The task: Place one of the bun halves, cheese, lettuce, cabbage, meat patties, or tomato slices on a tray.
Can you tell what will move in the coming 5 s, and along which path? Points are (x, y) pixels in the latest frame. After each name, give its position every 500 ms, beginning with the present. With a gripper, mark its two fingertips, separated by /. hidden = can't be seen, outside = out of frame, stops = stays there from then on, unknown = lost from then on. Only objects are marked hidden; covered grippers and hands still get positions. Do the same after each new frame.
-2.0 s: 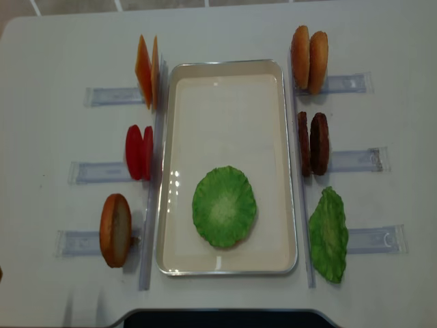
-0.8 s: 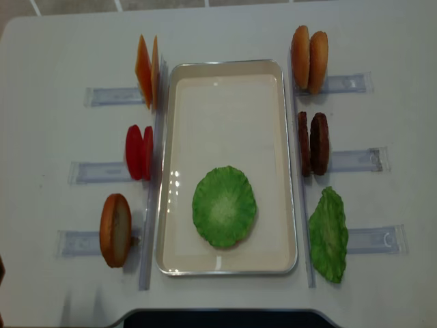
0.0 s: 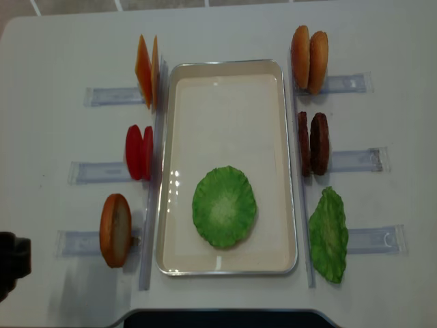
black robot gripper: (29, 254)/(7, 290) (41, 230)/(12, 252) (53, 206)/(18, 213) (65, 176)/(31, 180) (75, 155)/(43, 159) (85, 146)/(55, 151) (110, 145)/(78, 148) (137, 148)/(105, 150) (149, 151)/(117, 151) (160, 155)/(129, 152) (168, 148)/(138, 146)

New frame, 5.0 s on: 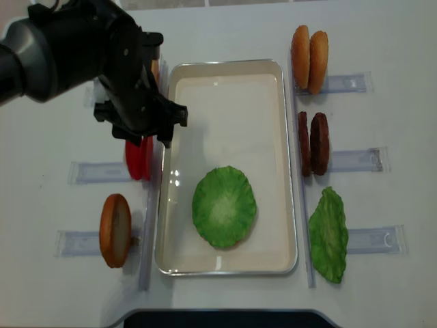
red tomato slice: (147, 153) (147, 153) (147, 153) (146, 153) (146, 150) (163, 146) (177, 180) (206, 187) (218, 191) (229, 188) (231, 192)
black robot gripper: (169, 147)/(139, 146) (165, 152)/(140, 150) (160, 157)/(141, 154) (152, 156)/(143, 154) (151, 153)/(143, 151) (163, 148)/(156, 147) (177, 180)/(171, 182) (202, 187)/(197, 190) (214, 190)/(209, 193) (225, 187)/(220, 190) (227, 190)/(222, 193)

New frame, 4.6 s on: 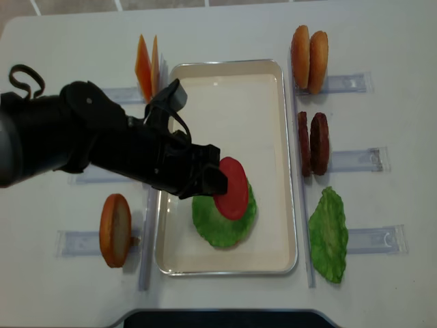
red tomato slice: (231, 188) (231, 193) (232, 198) (232, 202) (229, 207) (226, 211) stops
black robot gripper: (227, 187)/(222, 189) (227, 191)/(222, 194) (228, 196)/(222, 200) (227, 201)/(221, 205) (223, 206)/(212, 211) (219, 210)/(203, 218) (214, 201)/(194, 209) (187, 184)/(166, 188) (152, 178)/(128, 181) (113, 179)/(88, 182) (75, 180)/(47, 184)

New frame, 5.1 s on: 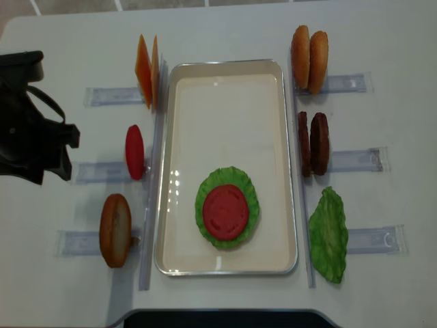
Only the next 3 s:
black robot gripper: (69, 180)/(40, 184) (56, 202)/(33, 206) (42, 231)/(22, 247) (31, 261)/(14, 301) (29, 265)/(17, 321) (26, 265)/(13, 324) (22, 266)/(9, 326)

